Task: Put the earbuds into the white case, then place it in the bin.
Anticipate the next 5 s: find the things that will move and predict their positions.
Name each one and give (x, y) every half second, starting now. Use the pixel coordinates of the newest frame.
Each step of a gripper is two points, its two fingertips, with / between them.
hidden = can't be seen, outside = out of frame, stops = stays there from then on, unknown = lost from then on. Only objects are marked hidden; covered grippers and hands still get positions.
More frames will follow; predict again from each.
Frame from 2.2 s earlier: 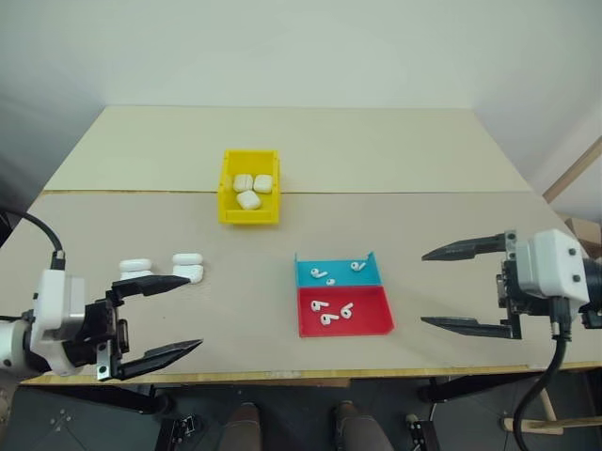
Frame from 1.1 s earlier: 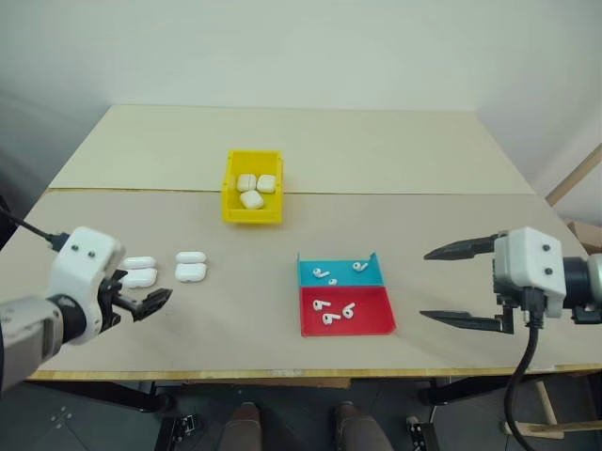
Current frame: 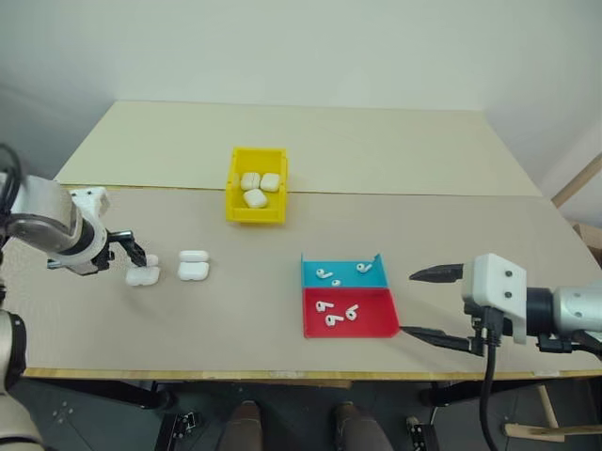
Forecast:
white earbud charging case: (141, 272) (141, 272) (141, 272) (141, 272) (141, 272) (143, 271) (145, 270) (156, 230) (196, 215) (228, 239) (245, 265)
left gripper: (94, 271)/(145, 265) (105, 277)/(153, 270) (112, 281)/(158, 274) (118, 282)/(163, 277) (123, 279)/(167, 277) (126, 276)/(165, 276) (129, 275)/(162, 275) (153, 236)/(175, 241) (202, 215)/(217, 235) (234, 231)/(248, 264) (250, 252)/(262, 293)
right gripper: (409, 277)/(399, 327) (410, 279)/(398, 327) (411, 282)/(397, 328) (413, 283)/(397, 328) (413, 285)/(397, 329) (413, 286)/(396, 330) (411, 286)/(395, 330) (419, 272)/(400, 315) (404, 265)/(404, 315) (371, 276)/(390, 322) (338, 292)/(367, 322)

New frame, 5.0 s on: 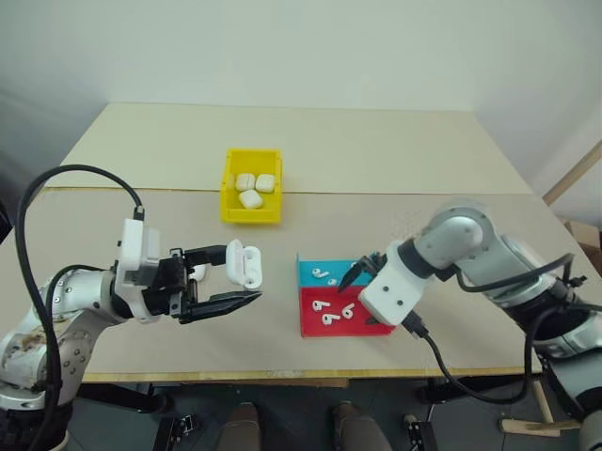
white earbud charging case: (245, 265) (248, 265) (249, 265) (250, 267) (251, 269) (251, 271) (251, 272) (251, 273) (252, 274) stops
left gripper: (250, 252)/(262, 293) (254, 251)/(265, 293) (255, 251)/(266, 293) (255, 253)/(266, 294) (257, 255)/(267, 296) (257, 256)/(267, 297) (257, 257)/(267, 298) (257, 259)/(266, 299) (257, 260)/(267, 300) stops
right gripper: (338, 292)/(367, 322) (337, 300)/(362, 320) (334, 302)/(359, 320) (333, 303)/(359, 318) (336, 305)/(360, 317) (333, 307)/(357, 317) (331, 307)/(355, 317) (333, 307)/(355, 317) (337, 309)/(353, 316) stops

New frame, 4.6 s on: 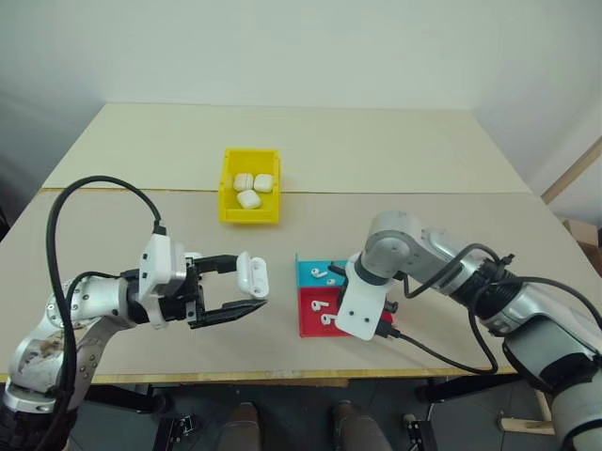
white earbud charging case: (253, 276) (254, 278) (255, 279) (255, 280) (257, 281) (257, 281) (257, 281) (258, 281) (265, 279) (288, 282) (302, 282)
white earbud: hidden hidden hidden hidden hidden hidden hidden hidden (349, 282) (339, 234) (323, 226)
left gripper: (259, 262)/(268, 302) (260, 263)/(269, 303) (261, 265)/(269, 305) (261, 266)/(270, 306) (262, 267)/(271, 306) (262, 267)/(271, 306) (262, 267)/(271, 306) (264, 267)/(272, 307) (271, 265)/(280, 305) (294, 266)/(304, 311) (308, 265)/(319, 313)
right gripper: (340, 310)/(350, 315) (340, 309)/(353, 315) (337, 309)/(357, 315) (336, 303)/(357, 311) (338, 300)/(357, 309) (339, 304)/(355, 311) (342, 307)/(352, 311) (343, 302)/(352, 307) (344, 277)/(352, 288) (335, 224)/(336, 241) (319, 212)/(317, 233)

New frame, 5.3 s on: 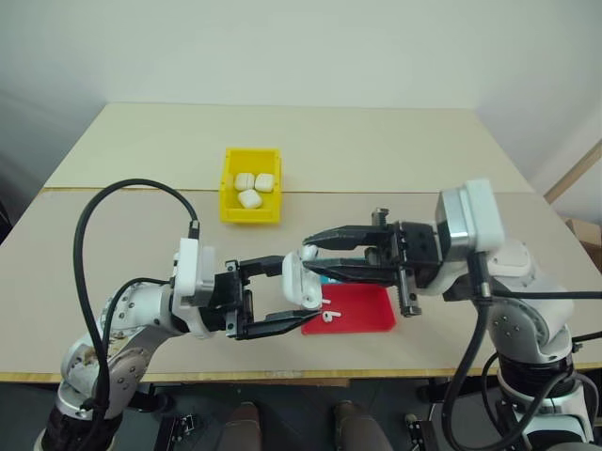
white earbud charging case: (302, 281) (302, 284) (302, 284) (294, 284) (271, 294) (240, 319) (240, 324) stops
white earbud: (309, 256) (307, 262) (307, 269) (302, 272) (278, 282) (247, 307) (248, 313) stops
left gripper: (308, 263)/(321, 312) (308, 266)/(319, 317) (308, 266)/(320, 317) (300, 266)/(312, 315) (276, 277)/(286, 323) (245, 301)/(254, 349) (246, 306)/(255, 353) stops
right gripper: (303, 242)/(302, 263) (302, 249)/(301, 271) (301, 251)/(300, 281) (317, 236)/(314, 278) (337, 228)/(336, 264) (336, 246)/(340, 272) (311, 250)/(318, 272) (306, 262)/(318, 277) (306, 266)/(320, 278) stops

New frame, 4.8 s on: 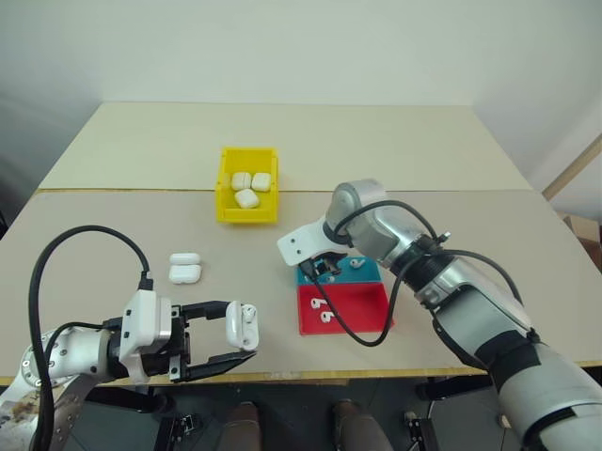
white earbud charging case: (243, 326) (243, 325) (244, 325) (244, 326) (245, 326) (245, 326) (246, 326) (251, 317) (263, 294) (289, 275) (299, 276)
white earbud: (249, 314) (250, 313) (251, 313) (251, 314) (252, 314) (252, 314) (253, 315) (258, 305) (270, 283) (297, 264) (307, 265)
white earbud: hidden hidden hidden hidden hidden hidden hidden (310, 217) (339, 195) (355, 220) (322, 248)
left gripper: (248, 308)/(257, 353) (249, 307)/(258, 352) (250, 308)/(258, 352) (250, 308)/(259, 352) (251, 308)/(260, 352) (251, 308)/(261, 352) (252, 309)/(261, 352) (256, 300)/(266, 343) (268, 278)/(278, 321) (295, 258)/(303, 303) (304, 258)/(312, 306)
right gripper: (306, 267)/(319, 278) (307, 268)/(319, 279) (309, 268)/(319, 278) (311, 268)/(320, 277) (313, 268)/(319, 276) (313, 268)/(319, 275) (313, 268)/(319, 275) (311, 228)/(313, 240) (341, 185)/(337, 198) (355, 208)/(350, 225) (320, 238)/(317, 255)

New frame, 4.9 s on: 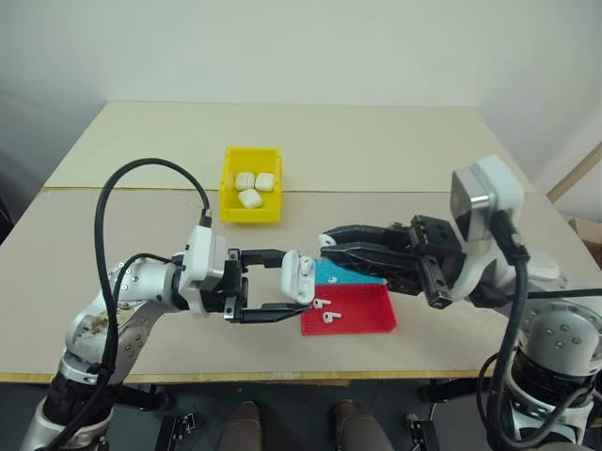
white earbud: (325, 243) (311, 267) (307, 272) (305, 276) (305, 278) (308, 280) stops
right gripper: (323, 234)/(320, 251) (309, 256)/(308, 273) (305, 261)/(302, 279) (303, 266)/(300, 284) (303, 269)/(301, 286) (304, 267)/(301, 291) (314, 264)/(313, 289) (309, 238)/(310, 251) (293, 234)/(294, 240) (270, 255)/(271, 260) (286, 254)/(287, 259)

